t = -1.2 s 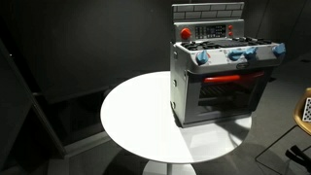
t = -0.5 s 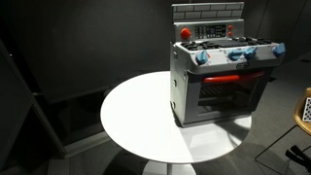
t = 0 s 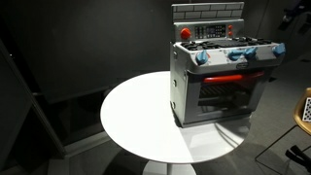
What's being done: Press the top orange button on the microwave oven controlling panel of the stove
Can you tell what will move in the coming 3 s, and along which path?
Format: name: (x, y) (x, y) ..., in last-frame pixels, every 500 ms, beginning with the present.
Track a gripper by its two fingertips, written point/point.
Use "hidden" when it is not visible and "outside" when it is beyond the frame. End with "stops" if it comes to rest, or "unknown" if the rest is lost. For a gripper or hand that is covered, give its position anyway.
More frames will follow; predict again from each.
black robot gripper: (281, 29)/(301, 33) (256, 29)/(276, 31) (243, 29)/(262, 30) (236, 28)/(255, 29) (235, 27)/(255, 28) (241, 27)/(262, 27) (247, 26)/(269, 25)

